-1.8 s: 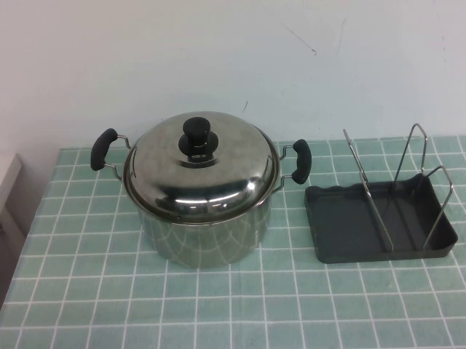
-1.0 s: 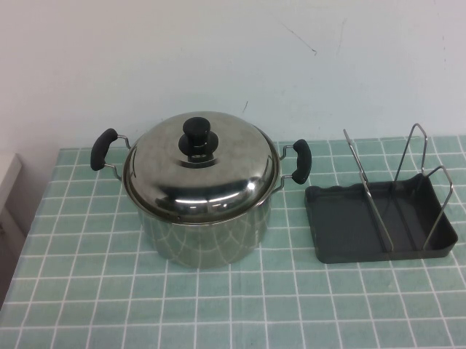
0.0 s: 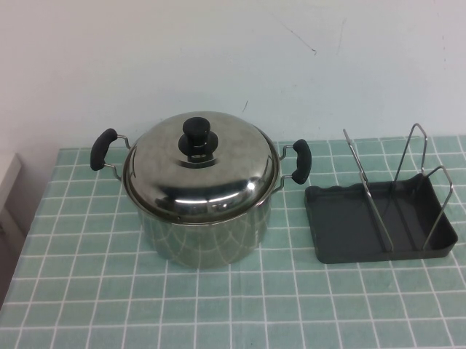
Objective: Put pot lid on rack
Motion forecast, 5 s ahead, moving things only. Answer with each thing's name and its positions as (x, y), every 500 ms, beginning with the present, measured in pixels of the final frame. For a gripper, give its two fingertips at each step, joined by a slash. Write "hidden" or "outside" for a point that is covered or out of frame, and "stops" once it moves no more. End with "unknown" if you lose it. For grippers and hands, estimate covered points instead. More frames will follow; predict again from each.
steel pot lid with black knob: (201, 167) (201, 167) (201, 167) (201, 167) (202, 165) (235, 116) (362, 71) (431, 106) (451, 119) (463, 127) hidden
robot's left gripper: outside outside (110, 77)/(113, 78) (186, 97)/(229, 113) (198, 125)/(227, 132) (197, 73)/(217, 77) outside outside outside outside (374, 75)/(380, 78)

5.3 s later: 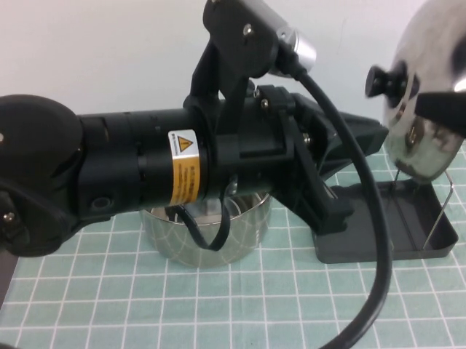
steel pot lid with black knob: (434, 87) (422, 114) (411, 141) (401, 163) stops
robot's left gripper: (380, 136)/(381, 136) (372, 155)/(372, 155) (369, 151)/(370, 151) (364, 144)/(364, 145) (263, 49)/(263, 49) (13, 61)/(14, 61) outside (13, 251)/(14, 251) (15, 253)/(16, 253) outside outside
robot's right gripper: (430, 99)/(433, 99) (405, 150)/(408, 149) (391, 170)/(394, 168) (387, 181)/(404, 168) (434, 70)/(462, 41) outside outside outside stops

